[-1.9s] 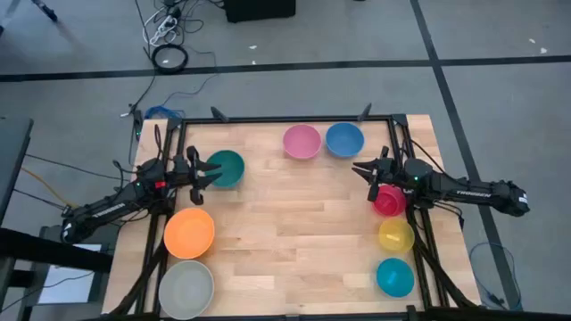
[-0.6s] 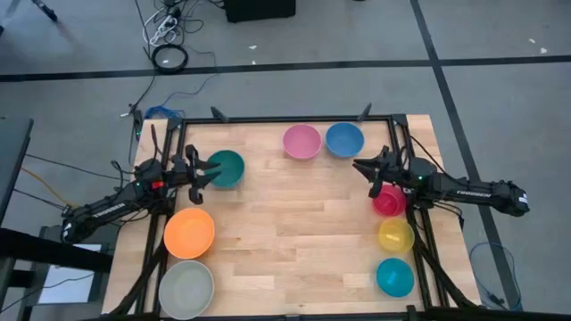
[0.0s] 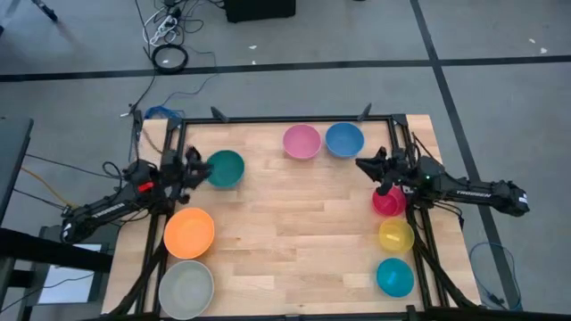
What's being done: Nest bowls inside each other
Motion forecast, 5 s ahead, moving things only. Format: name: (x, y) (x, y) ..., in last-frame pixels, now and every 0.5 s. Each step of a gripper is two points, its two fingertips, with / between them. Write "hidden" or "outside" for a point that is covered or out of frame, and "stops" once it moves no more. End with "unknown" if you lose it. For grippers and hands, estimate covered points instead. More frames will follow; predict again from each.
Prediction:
robot's left gripper: (215, 168)/(213, 175) (217, 203)/(215, 207) (199, 185)/(191, 190) (190, 188)/(182, 194) (208, 210)/(203, 213) (210, 215)/(209, 216) (216, 195)/(212, 197) (214, 180)/(213, 186) (207, 177)/(208, 184) (209, 215)/(208, 223) (207, 266)/(203, 274)

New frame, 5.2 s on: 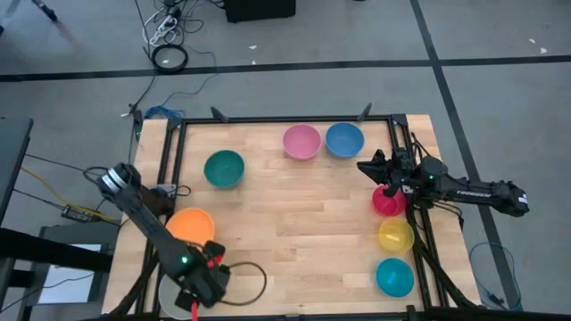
grey bowl: (186, 290) (185, 291) (185, 291) (211, 282) (266, 231) (285, 213) stops
robot's left gripper: (210, 276)/(206, 284) (213, 274)/(208, 282) (211, 272)/(207, 278) (229, 257)/(228, 258) (288, 196)/(288, 196) (285, 191)/(285, 191) (284, 189)/(283, 195) (281, 180)/(281, 192) (238, 194)/(239, 206) (200, 212)/(201, 224) (197, 209)/(198, 218)
robot's right gripper: (358, 166)/(358, 164) (358, 167)/(357, 165) (359, 170)/(357, 167) (359, 170)/(357, 168) (359, 177)/(358, 174) (357, 179)/(356, 177) (356, 180)/(355, 178) (354, 181)/(353, 179) (353, 183)/(352, 180) (353, 181)/(352, 179) (353, 177)/(352, 175)

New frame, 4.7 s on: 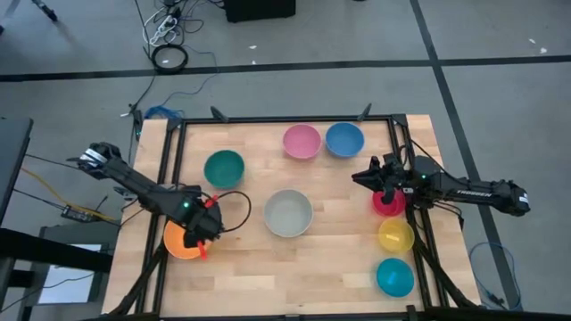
grey bowl: (288, 213) (288, 213) (288, 213) (288, 213) (288, 213) (288, 213) (292, 209) (297, 203) hidden hidden hidden
orange bowl: (189, 233) (192, 228) (192, 227) (192, 226) (213, 231) (234, 235) (257, 222) (280, 208) (288, 206) (292, 211) (292, 215)
robot's left gripper: (197, 211)/(197, 223) (198, 206)/(199, 215) (200, 200)/(201, 209) (204, 199)/(205, 208) (212, 210)/(212, 211) (228, 211)/(228, 211) (243, 198)/(243, 198) (272, 183)/(272, 183) (285, 178)/(285, 178) (283, 188)/(284, 190) (274, 169)/(278, 179)
robot's right gripper: (353, 178)/(353, 176) (353, 177)/(352, 175) (353, 178)/(352, 175) (353, 178)/(352, 175) (353, 178)/(352, 175) (353, 177)/(352, 175) (353, 177)/(352, 175) (353, 178)/(352, 175) (353, 179)/(352, 176) (352, 178)/(351, 176) (349, 168)/(352, 162)

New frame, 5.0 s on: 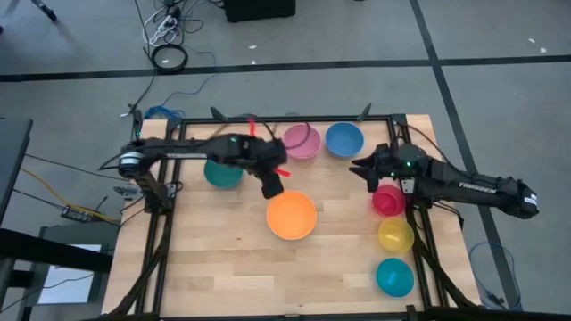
blue bowl: (344, 140) (344, 140) (344, 140) (349, 144) (340, 160) (326, 177) (324, 182) (322, 182) (318, 185) (307, 202) (294, 219)
robot's left gripper: (274, 169)/(278, 179) (239, 153)/(245, 161) (219, 151)/(225, 159) (206, 154)/(213, 161) (202, 154)/(210, 162) (194, 160)/(201, 166) (198, 165)/(205, 172) stops
robot's right gripper: (349, 168)/(352, 162) (337, 162)/(341, 155) (334, 161)/(338, 155) (340, 160)/(341, 159) (336, 172)/(336, 172) (317, 186)/(317, 186) (330, 197)/(331, 192) (328, 207)/(329, 199) (323, 202)/(323, 201) (305, 225)/(305, 225) (294, 243)/(293, 240)

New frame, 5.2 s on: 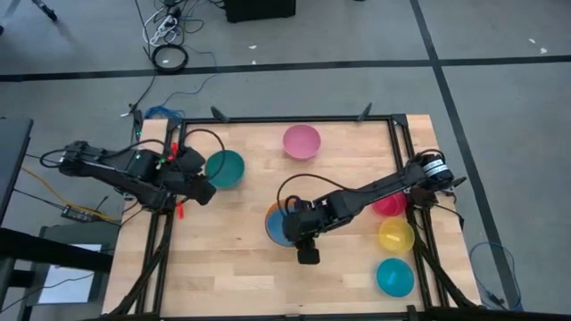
dark green bowl: (224, 169) (224, 169) (224, 168) (225, 165) (227, 167) (260, 183) (280, 210) (289, 226) stops
robot's left gripper: (202, 170)/(209, 176) (214, 184)/(219, 191) (222, 181)/(226, 189) (222, 178)/(226, 186) (229, 187)/(229, 187) (262, 200)/(262, 200) (278, 240)/(278, 240) (288, 247)/(287, 254) (276, 219)/(277, 236) (238, 180)/(246, 197) (227, 185)/(235, 200)
robot's right gripper: (293, 245)/(292, 235) (296, 214)/(296, 198) (327, 173)/(331, 157) (335, 168)/(339, 153) (344, 150)/(350, 136) (370, 130)/(377, 117) (391, 120)/(398, 108) (364, 155)/(370, 141) (336, 175)/(341, 160) (314, 179)/(317, 166) (301, 167)/(304, 155)

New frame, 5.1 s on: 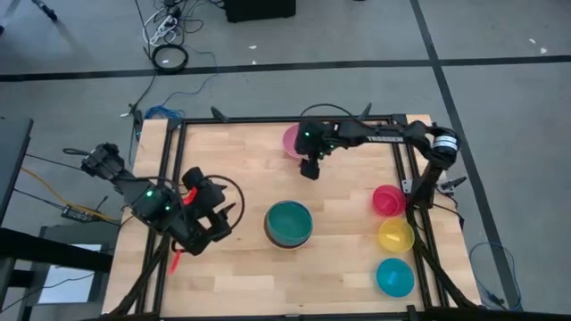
light pink bowl: (302, 142) (302, 142) (299, 157) (295, 173) (293, 192) (292, 220) (290, 225) stops
robot's left gripper: (226, 186)/(235, 202) (226, 192)/(234, 208) (227, 193)/(235, 209) (228, 193)/(236, 210) (228, 190)/(236, 206) (234, 196)/(243, 212) (256, 215)/(262, 231) (282, 223)/(286, 239) (274, 231)/(278, 243) (270, 220)/(274, 232) (242, 201)/(249, 214)
robot's right gripper: (299, 166)/(302, 155) (301, 162)/(305, 152) (304, 164)/(305, 162) (302, 177)/(302, 177) (297, 216)/(297, 216) (292, 247)/(292, 246) (290, 252)/(288, 235) (325, 210)/(327, 190) (363, 186)/(368, 169) (372, 218)/(378, 206) (382, 219)/(389, 210)

